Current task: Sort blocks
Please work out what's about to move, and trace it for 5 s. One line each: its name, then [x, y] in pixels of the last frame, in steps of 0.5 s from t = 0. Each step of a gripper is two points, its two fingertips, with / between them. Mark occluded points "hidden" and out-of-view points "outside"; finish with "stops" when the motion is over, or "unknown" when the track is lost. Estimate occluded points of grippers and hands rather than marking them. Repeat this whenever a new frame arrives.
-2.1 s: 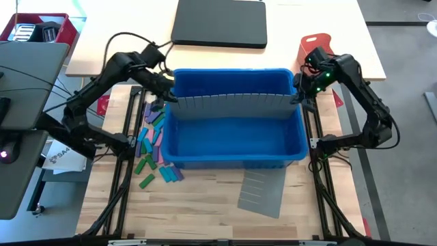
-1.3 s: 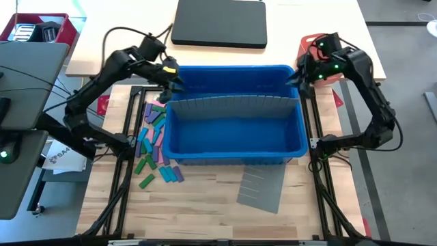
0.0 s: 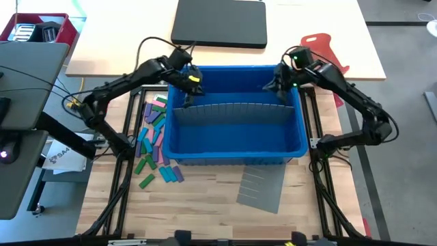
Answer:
grey slotted divider: [264, 174] [264, 174] [264, 174] [264, 174] [264, 174] [264, 174] [264, 174] [264, 174] [264, 174] [264, 176] [264, 185]
robot's left gripper: [206, 95]/[206, 95] [212, 107]/[212, 107] [210, 102]/[210, 102] [212, 116]/[212, 116] [211, 111]/[211, 111] [212, 109]/[212, 109] [215, 138]/[215, 138] [216, 176]/[216, 176] [215, 189]/[215, 189] [235, 199]/[235, 199] [243, 178]/[243, 178]
robot's right gripper: [261, 90]/[261, 90] [261, 111]/[261, 111] [257, 106]/[257, 106] [248, 122]/[248, 122] [250, 113]/[250, 113] [250, 112]/[250, 112] [251, 145]/[251, 145] [261, 193]/[261, 193] [261, 211]/[261, 211] [260, 202]/[260, 202] [269, 232]/[269, 232]

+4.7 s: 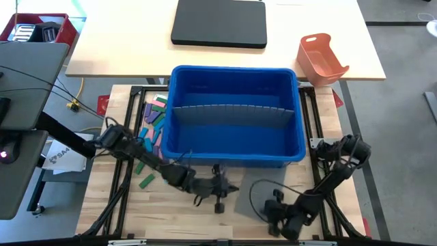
grey slotted divider: [263, 180] [265, 188] [266, 192] [267, 200] [267, 213] stops
robot's left gripper: [240, 188]/[240, 188] [244, 174]/[244, 174] [245, 171]/[245, 171] [245, 168]/[245, 168] [244, 166]/[244, 166] [248, 181]/[248, 181] [240, 210]/[240, 210] [240, 222]/[240, 222] [248, 227]/[248, 227] [250, 220]/[250, 220] [249, 220]/[249, 220]
robot's right gripper: [263, 219]/[263, 219] [269, 228]/[269, 228] [263, 229]/[263, 229] [263, 218]/[263, 218] [259, 245]/[259, 245] outside outside outside outside outside outside

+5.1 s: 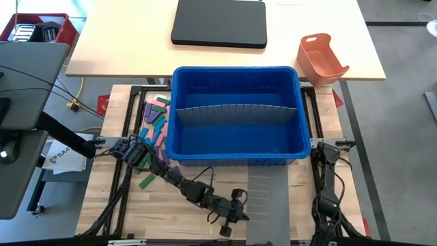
grey slotted divider: [268, 211] [266, 213] [255, 215] [242, 214] [226, 211] [224, 208] [222, 204] [218, 208] [210, 224] [203, 236] [199, 237]
robot's left gripper: [249, 220]/[249, 220] [249, 221]/[249, 221] [246, 229]/[246, 229] [213, 207]/[213, 207] [212, 208]/[212, 215] [220, 212]/[219, 221] [219, 212]/[219, 212] [206, 209]/[206, 210] [193, 225]/[193, 225] [187, 235]/[187, 235] [183, 237]/[183, 238]
robot's right gripper: outside/[254, 245] [258, 245]/[258, 243] outside [248, 243]/[248, 242] [233, 229]/[233, 229] [227, 225]/[227, 225] [229, 236]/[229, 232] outside [238, 245]/[240, 237] [217, 235]/[221, 221] outside/[238, 235]

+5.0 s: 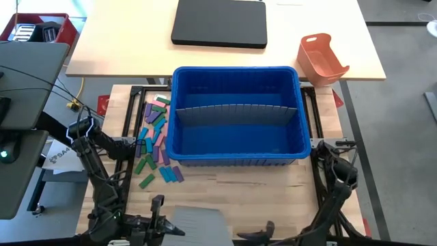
grey slotted divider: [199, 237] [198, 239] [193, 238] [201, 216] [211, 195] [214, 200] [218, 205] [224, 205] [229, 204] [228, 201] [228, 198]
robot's left gripper: [183, 237]/[183, 238] [182, 244]/[182, 245] [179, 239]/[179, 239] [192, 208]/[192, 208] [195, 201]/[195, 202] [183, 190]/[185, 199] [175, 186]/[179, 196] [188, 189]/[190, 198] [198, 190]/[198, 199] [195, 201]/[195, 202] [188, 202]/[188, 202]
robot's right gripper: outside/[238, 235] [219, 233]/[222, 219] [213, 226]/[214, 225] [228, 239]/[228, 238] [246, 212]/[246, 212] [257, 203]/[257, 203] [265, 208]/[265, 208] [259, 207]/[259, 206] [257, 213]/[257, 213] [254, 211]/[254, 210] [258, 215]/[260, 205]

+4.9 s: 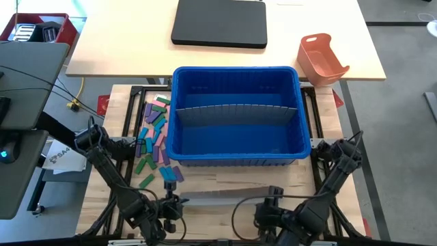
blue plastic bin: [238, 116] [238, 116] [238, 116] [238, 116] [238, 116] [238, 116] [238, 116] [240, 116] [239, 116] [234, 114] [232, 106]
grey slotted divider: [236, 115] [236, 115] [236, 115] [236, 115] [236, 115] [236, 115] [236, 115] [238, 115] [237, 115] [232, 114] [230, 106]
grey slotted divider: [228, 198] [229, 198] [230, 198] [230, 198] [232, 201] [231, 206] [242, 211] [244, 215] [244, 219] stops
robot's left gripper: [189, 201]/[189, 201] [188, 203]/[188, 203] [191, 202]/[191, 202] [191, 202]/[191, 202] [194, 204]/[193, 204] [182, 178]/[183, 185] [189, 154]/[188, 165] [209, 154]/[209, 164] [210, 153]/[210, 156] [206, 150]/[207, 153] [211, 138]/[213, 141]
robot's right gripper: [255, 215]/[257, 206] [261, 214]/[263, 204] [237, 214]/[238, 203] [235, 209]/[236, 199] [234, 203]/[234, 202] [248, 208]/[248, 208] [259, 215]/[259, 215] [263, 222]/[263, 222] [261, 225]/[261, 225] stops

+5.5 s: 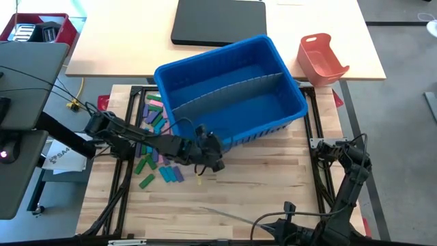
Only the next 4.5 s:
blue plastic bin: [230, 97] [230, 97] [231, 97] [237, 98] [243, 107] [245, 111] stops
grey slotted divider: [228, 98] [228, 98] [229, 97] [235, 97] [242, 105] [244, 108] [244, 108] [244, 108] [244, 108] [245, 111]
grey slotted divider: [244, 221] [247, 194] [249, 171] [248, 162] [253, 136] [259, 105] [262, 94] [261, 97] [261, 99] [265, 99]
robot's left gripper: [223, 136]/[226, 144] [209, 132]/[213, 144] [182, 142]/[181, 153] [200, 154]/[200, 162] [228, 176]/[228, 180] [226, 164]/[226, 169] [194, 102]/[195, 106] [196, 100]/[197, 104] [184, 65]/[186, 68] [190, 92]/[190, 93]
robot's right gripper: [263, 226]/[263, 226] [268, 212]/[268, 212] [262, 173]/[262, 173] [263, 170]/[263, 170] [270, 141]/[270, 141] [262, 107]/[262, 107] [260, 77]/[260, 77] [261, 94]/[261, 94] [255, 91]/[255, 91] [262, 90]/[262, 90]

